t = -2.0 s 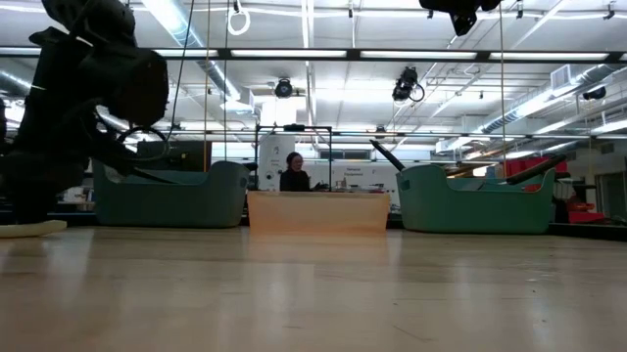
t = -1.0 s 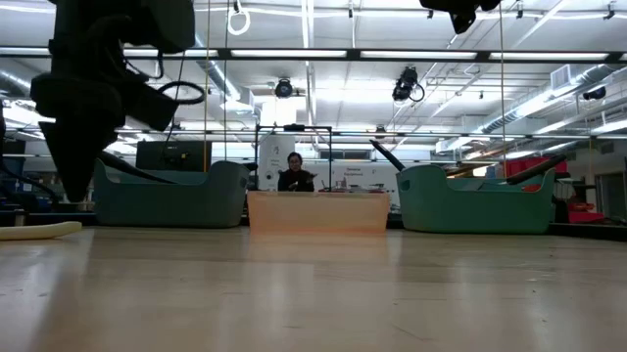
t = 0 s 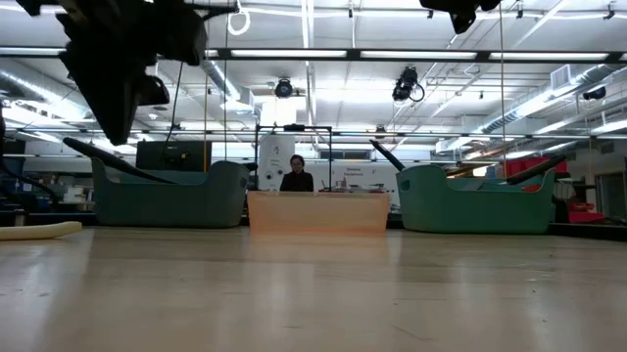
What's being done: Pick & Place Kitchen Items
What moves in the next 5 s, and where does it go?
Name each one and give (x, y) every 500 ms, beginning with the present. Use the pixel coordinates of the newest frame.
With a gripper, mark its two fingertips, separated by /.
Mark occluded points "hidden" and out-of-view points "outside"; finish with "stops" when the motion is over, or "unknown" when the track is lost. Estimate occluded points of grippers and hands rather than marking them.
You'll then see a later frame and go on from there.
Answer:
robot's left gripper: (119, 143)/(119, 143) (99, 96)/(99, 96) (112, 98)/(111, 97) (88, 130)/(87, 130) (61, 164)/(59, 163) (49, 183)/(26, 181) (54, 187)/(24, 183) (35, 221)/(19, 221) (46, 227)/(35, 230) (44, 234)/(33, 239) (36, 236)/(22, 240)

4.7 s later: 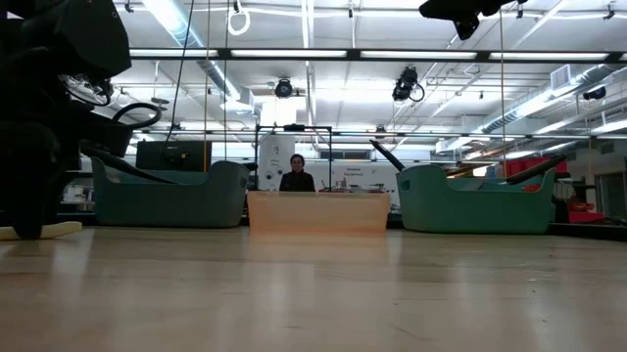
knife with cream handle: (27, 232) (27, 232) (27, 232) (28, 232) (29, 233) (29, 231) (30, 222) (35, 212) (51, 189) (67, 166) (130, 138)
robot's left gripper: (40, 235)/(27, 240) (28, 237)/(17, 240) (22, 239)/(15, 240) (21, 239)/(16, 240) (23, 239)/(17, 240) (22, 239)/(16, 240) (30, 223)/(23, 222) (28, 220)/(21, 218) (45, 202)/(37, 199) (88, 170)/(83, 165) (185, 118)/(184, 112)

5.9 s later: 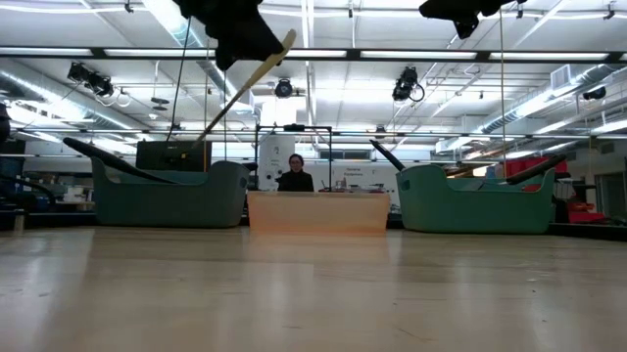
knife with cream handle: (245, 88) (256, 73) (266, 58) (277, 43) (280, 40) (287, 29) (288, 28) (294, 20) (297, 13) stops
robot's left gripper: (277, 61)/(278, 54) (290, 48)/(292, 41) (294, 14)/(296, 7) (295, 12)/(297, 4) (295, 9)/(297, 2) outside outside outside outside outside outside
robot's right gripper: (421, 10)/(420, 12) (420, 9)/(419, 10) outside outside outside outside outside outside outside outside outside

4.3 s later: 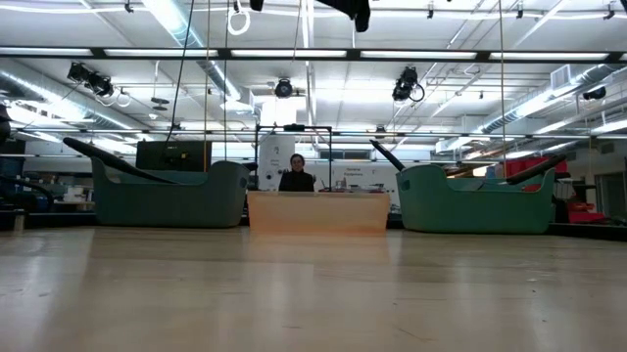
knife with cream handle: (298, 12) (299, 11) (299, 8) (300, 6) (302, 6) (302, 6) (302, 6) (302, 6) (303, 5) (312, 3) (318, 2)

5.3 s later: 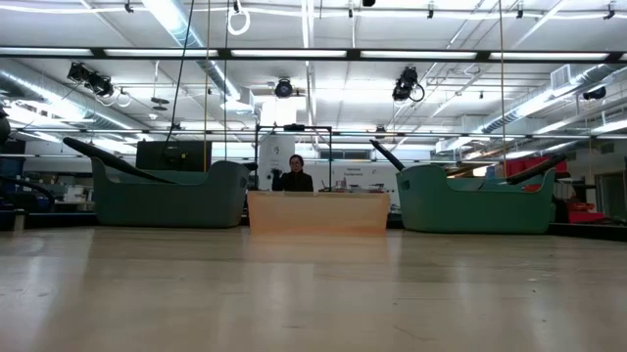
knife with cream handle: (319, 2) (321, 4) (331, 12) (349, 37) (346, 72) (342, 106) (339, 141) (335, 108) (339, 110) (334, 142) (328, 173)
robot's right gripper: outside outside outside (342, 30)/(343, 34) (340, 70)/(342, 73) (330, 123)/(332, 125) (330, 133)/(332, 135) (330, 104)/(332, 106) (333, 106)/(335, 108) (327, 139)/(330, 140) (323, 172)/(325, 174)

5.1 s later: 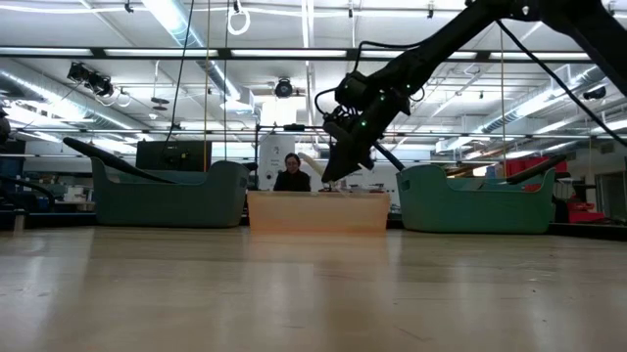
knife with cream handle: (327, 179) (326, 179) (325, 179) (331, 219) stops
robot's right gripper: (322, 177)/(324, 178) (321, 178)/(323, 179) (320, 178)/(322, 179) (319, 178)/(324, 180) (317, 161)/(323, 164) (315, 114)/(317, 116) (307, 69)/(307, 70) (284, 28)/(284, 28) (351, 46)/(351, 47) (445, 102)/(444, 103) (484, 112)/(484, 112)

